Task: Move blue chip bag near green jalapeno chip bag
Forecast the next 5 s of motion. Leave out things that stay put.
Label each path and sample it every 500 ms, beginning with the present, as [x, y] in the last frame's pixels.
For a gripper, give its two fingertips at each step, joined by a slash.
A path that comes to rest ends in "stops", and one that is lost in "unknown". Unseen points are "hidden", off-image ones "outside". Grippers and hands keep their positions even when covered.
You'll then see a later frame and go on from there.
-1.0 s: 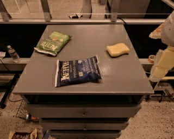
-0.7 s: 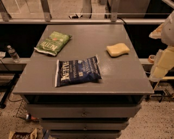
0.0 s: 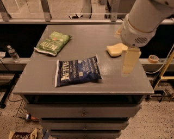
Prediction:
blue chip bag: [78, 72] [78, 72] [78, 72] [78, 72] [78, 72] [78, 72] [78, 70] [78, 66] [80, 58] [81, 49] [80, 48]
robot gripper: [125, 75]/[115, 36] [121, 78]/[110, 39] [107, 83]/[93, 45] [93, 84]/[77, 48] [83, 81]/[67, 47] [83, 80]/[71, 50] [84, 79]/[76, 56] [83, 74]/[79, 59] [83, 61]/[81, 55] [83, 53]/[82, 47] [82, 52]/[81, 46]

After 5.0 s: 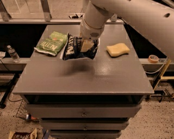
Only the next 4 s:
blue chip bag: [80, 48] [76, 37] [74, 34] [72, 35] [70, 36] [70, 37] [70, 41] stops
robot gripper: [82, 52]/[81, 46] [79, 42]/[77, 36] [76, 38]/[75, 33] [74, 39]/[73, 34] [72, 40]/[71, 35] [72, 42]/[70, 34] [72, 46]/[68, 30] [77, 46]/[70, 24] [81, 46]/[73, 18]

